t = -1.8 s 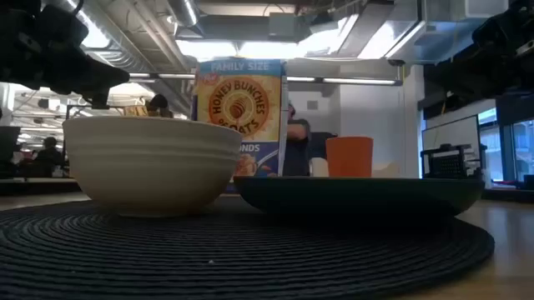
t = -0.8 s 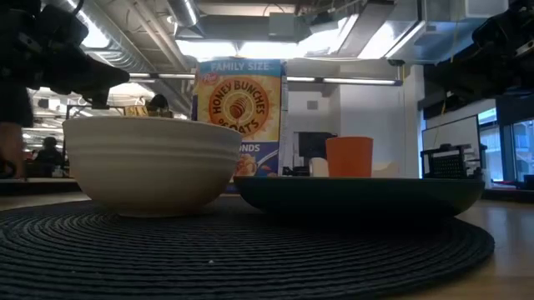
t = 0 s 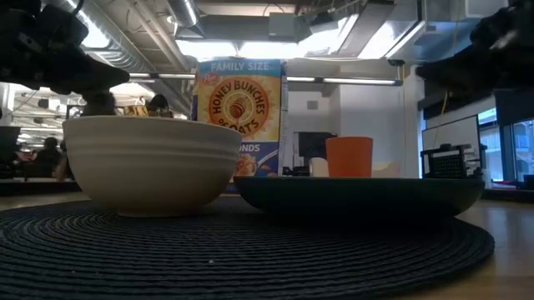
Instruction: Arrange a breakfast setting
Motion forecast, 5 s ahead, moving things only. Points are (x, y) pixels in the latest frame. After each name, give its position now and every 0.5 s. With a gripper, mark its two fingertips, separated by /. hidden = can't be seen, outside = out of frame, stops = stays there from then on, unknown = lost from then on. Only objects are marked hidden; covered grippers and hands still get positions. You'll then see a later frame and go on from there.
Honey Bunches of Oats cereal box: (239, 126) (239, 126) (239, 126) (239, 126) (239, 126) (241, 126) (251, 109) (266, 83) (282, 62) (270, 57) (278, 38)
robot's left gripper: (128, 78)/(128, 78) (130, 65)/(130, 65) (138, 14)/(137, 13) (178, 39)/(186, 33) (192, 79)/(197, 72) (206, 109)/(205, 105) (219, 89)/(219, 89) (233, 52)/(233, 52) (244, 35)/(244, 35) (243, 14)/(242, 8) (212, 6)/outside
robot's right gripper: (414, 74)/(414, 74) (413, 71)/(413, 71) (419, 24)/(419, 24) outside/(382, 14) outside/(359, 17) outside/(359, 20) (333, 14)/(341, 30) outside (272, 5)/(277, 17) (280, 7)/(280, 7) outside

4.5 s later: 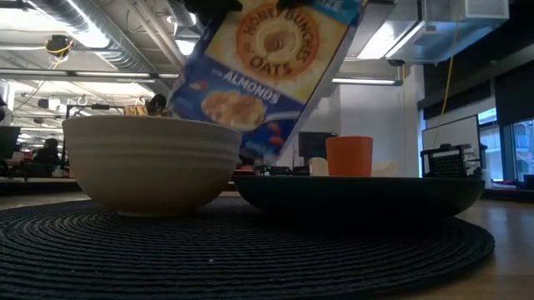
Honey Bunches of Oats cereal box: (270, 57) (278, 38) (285, 19) (292, 0) (241, 0) (219, 6) (210, 20) (189, 32) (165, 37) (148, 36) (137, 33)
robot's left gripper: (243, 14)/(242, 8) (212, 6)/outside (235, 25)/(232, 8) (232, 23)/(232, 22) outside outside (166, 5)/(165, 6) (169, 15)/(168, 16) (171, 8)/(171, 9) outside outside
robot's right gripper: (280, 7)/(280, 7) outside outside outside outside outside outside (247, 7)/(252, 23) (215, 43)/(221, 59) (217, 32)/(223, 49) (218, 33)/(223, 49)

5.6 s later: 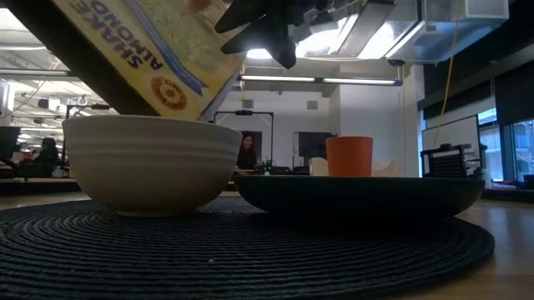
Honey Bunches of Oats cereal box: (129, 29) (142, 28) (150, 29) (158, 32) (167, 34) (186, 31) (206, 25) (234, 7) (244, 2) hidden hidden
robot's left gripper: outside outside outside (173, 5)/(172, 6) (168, 16)/(168, 16) (167, 20)/(167, 21) (164, 16)/(164, 16) (178, 9)/(177, 9) outside outside outside
robot's right gripper: (218, 33)/(223, 50) (219, 34)/(225, 51) (219, 32)/(224, 50) (219, 31)/(224, 49) (214, 19)/(219, 38) outside outside outside outside outside outside

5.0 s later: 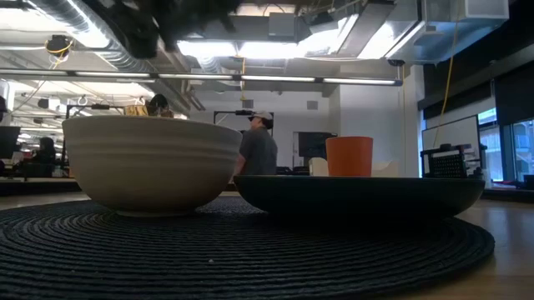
Honey Bunches of Oats cereal box: hidden (310, 0) (310, 0) (289, 12) (264, 80) (246, 121) (241, 126) stops
robot's left gripper: outside (274, 29)/(274, 29) (276, 37)/(275, 35) (240, 26)/(239, 13) (193, 38)/(195, 28) (188, 48)/(190, 40) (179, 62)/(183, 56) (178, 64)/(182, 57) (183, 45)/(186, 36) (212, 18)/(213, 6) (251, 2)/outside
robot's right gripper: outside outside outside outside (275, 41)/(275, 41) (257, 80)/(257, 80) (256, 75)/(263, 80) (269, 38)/(276, 45) (294, 29)/(304, 37) outside/(380, 15) outside

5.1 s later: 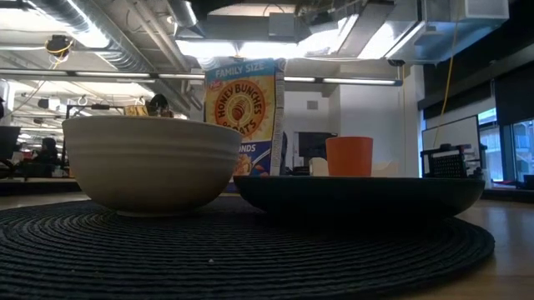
brown bagel: hidden hidden hidden hidden hidden hidden hidden hidden (313, 77) (321, 131) hidden
robot's left gripper: outside outside outside outside outside outside outside outside (291, 83)/(289, 85) (304, 126)/(299, 130) (308, 121)/(291, 137)

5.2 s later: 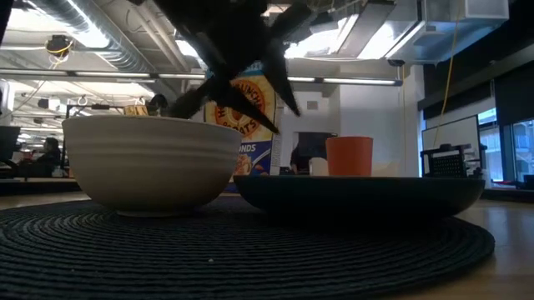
robot's left gripper: (298, 115)/(280, 131) (273, 29)/(271, 31) (254, 1)/outside (245, 27)/(251, 19) (246, 32)/(252, 25) (246, 32)/(252, 25) (246, 33)/(252, 25) (245, 37)/(251, 30) (245, 38)/(251, 32) (249, 40)/(254, 33) (251, 47)/(254, 42)
robot's right gripper: outside outside (346, 104)/(353, 108) (347, 143)/(355, 143) (337, 133)/(346, 135) (345, 147)/(348, 146) (339, 146)/(343, 146) (339, 146)/(348, 146) (335, 148)/(343, 148) (351, 146)/(355, 144) (334, 147)/(341, 147)

